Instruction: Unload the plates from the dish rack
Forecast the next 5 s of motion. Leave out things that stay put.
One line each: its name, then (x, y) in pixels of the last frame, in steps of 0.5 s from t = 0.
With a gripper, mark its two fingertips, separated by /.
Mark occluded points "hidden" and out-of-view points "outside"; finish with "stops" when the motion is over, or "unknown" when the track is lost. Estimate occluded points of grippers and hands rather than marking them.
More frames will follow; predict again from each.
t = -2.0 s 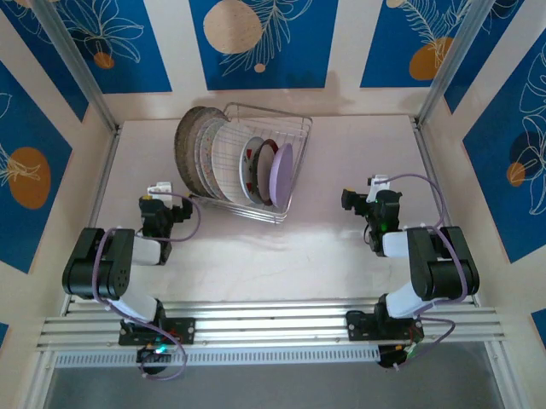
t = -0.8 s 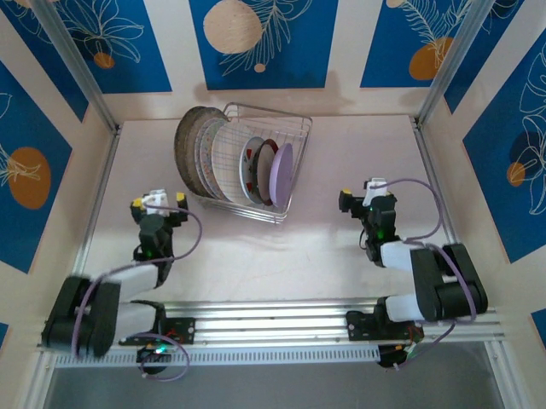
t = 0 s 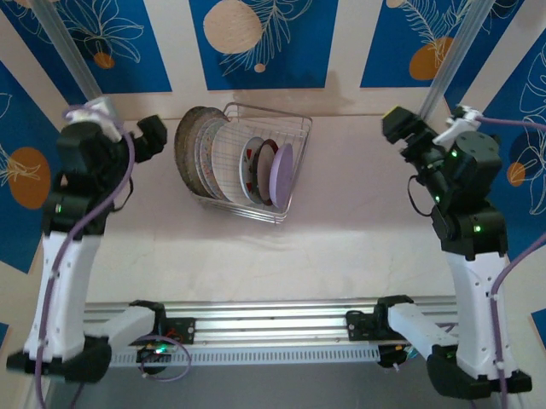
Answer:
robot's left gripper: (120, 134)/(155, 121) (136, 146)/(159, 129) (145, 138)/(163, 130) (154, 145)/(169, 142) (159, 146)/(174, 144) (166, 145)/(179, 144) (173, 148)/(181, 148) (177, 148)/(186, 148) (179, 147)/(181, 146) stops
robot's right gripper: (393, 110)/(419, 130) (333, 145)/(363, 143) (322, 155)/(349, 147) (315, 154)/(340, 144) (312, 153)/(336, 143) (311, 154)/(335, 144) (310, 155)/(335, 146) (310, 155)/(334, 146) stops

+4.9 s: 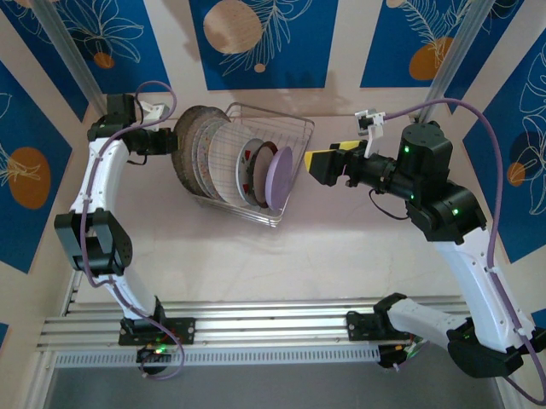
speckled plate with dark rim: (195, 152) (195, 151) (192, 149) (187, 146) (182, 143) (177, 140) (171, 137) (165, 135) (159, 135) (152, 136) (143, 141)
robot's left gripper: (178, 144)/(179, 144) (178, 144)/(179, 143) (175, 138)/(176, 138) (168, 132)/(169, 132) (162, 129)/(163, 129) (155, 121)/(156, 121) (144, 121)/(146, 121) (138, 119)/(139, 119) (132, 116)/(133, 116) (121, 118)/(123, 118) (109, 121)/(110, 121)

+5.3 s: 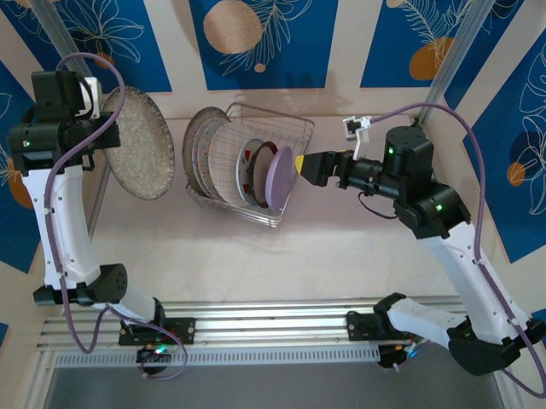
speckled plate with dark rim: (138, 143) (146, 154) (154, 165) (162, 175) (168, 176) (175, 166) (192, 155) (223, 153) (276, 133) (327, 118) (356, 132)
robot's left gripper: (102, 128)/(104, 128) (96, 150)/(98, 150) (103, 162)/(105, 162) (116, 163)/(117, 163) (123, 169)/(124, 168) (123, 165)/(124, 164) (139, 157)/(139, 156) (152, 145)/(163, 128) (171, 129)/(182, 110) (206, 115)/(228, 102) (236, 112)/(264, 116)
robot's right gripper: (297, 160)/(318, 157) (252, 182)/(271, 186) (214, 197)/(232, 205) (199, 203)/(214, 213) (194, 191)/(200, 201) (208, 175)/(209, 178) (226, 165)/(227, 168) (253, 160)/(254, 163) (299, 147)/(300, 150) (355, 128)/(355, 132) (373, 150)/(373, 154)

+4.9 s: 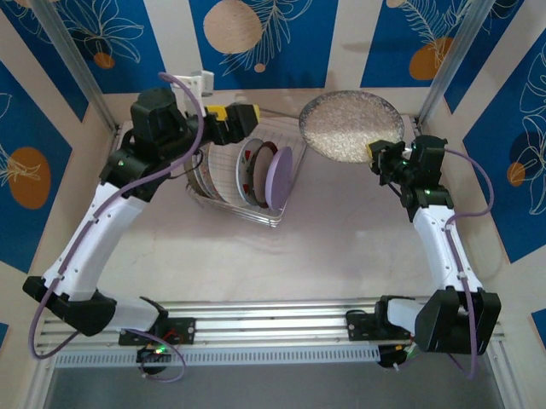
speckled plate with dark rim: (352, 127) (367, 143) (371, 151) (367, 159) (364, 160) (363, 154) (360, 151) stops
robot's left gripper: (230, 109)/(257, 109) (249, 122)/(280, 137) (266, 147)/(297, 169) (265, 161)/(298, 184) (264, 162)/(297, 183) (261, 161)/(294, 181) stops
robot's right gripper: (370, 145)/(369, 148) (384, 163)/(384, 167) (385, 166)/(384, 169) (379, 176)/(379, 179) (377, 174)/(377, 177) (374, 165)/(374, 169) (371, 163)/(371, 168) (371, 167)/(371, 174) (371, 167)/(372, 174) (371, 169)/(372, 176) (370, 171)/(372, 181)

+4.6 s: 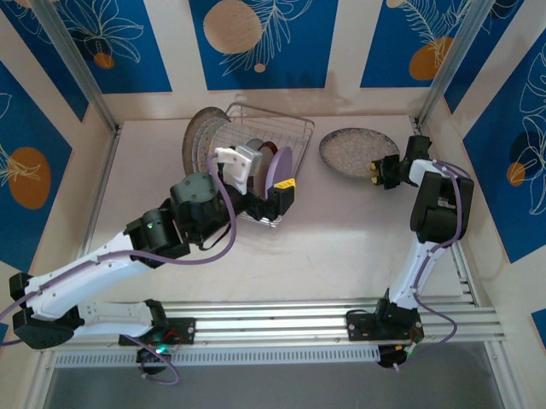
robot's left gripper: (258, 161)/(292, 181) (257, 161)/(292, 181) (257, 161)/(291, 181) (255, 161)/(289, 181) (226, 148)/(264, 161) (157, 143)/(187, 131) (167, 146)/(190, 142) (174, 146)/(191, 146) (178, 147)/(190, 147) (178, 148)/(189, 148) (183, 147)/(190, 147)
robot's right gripper: (371, 169)/(372, 176) (370, 173)/(372, 184) (370, 171)/(372, 186) (375, 180)/(377, 197) (380, 154)/(384, 177) (336, 153)/(346, 160) (330, 188)/(339, 180) (323, 190)/(333, 181) (318, 190)/(328, 182) (314, 190)/(324, 182) (313, 190)/(324, 182)

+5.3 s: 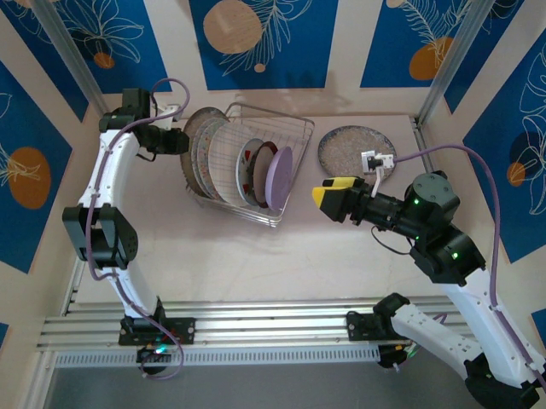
speckled plate with brown rim: (206, 153) (206, 153) (204, 152) (202, 152) (200, 152) (192, 146) (181, 142) (168, 138) (149, 136) (139, 156) (141, 176)
robot's left gripper: (184, 147)/(188, 147) (185, 147)/(188, 147) (186, 147)/(189, 147) (185, 147)/(187, 147) (180, 143)/(182, 143) (169, 132)/(171, 132) (155, 127)/(156, 128) (141, 122)/(143, 123) (119, 123)/(120, 123) (98, 145)/(100, 145) (99, 167)/(101, 167)
robot's right gripper: (313, 190)/(324, 182) (314, 190)/(324, 183) (318, 192)/(328, 185) (317, 194)/(327, 188) (316, 195)/(327, 189) (316, 197)/(327, 191) (316, 195)/(326, 190) (315, 194)/(325, 188) (300, 179)/(311, 179) (265, 176)/(276, 178) (222, 194)/(236, 199)

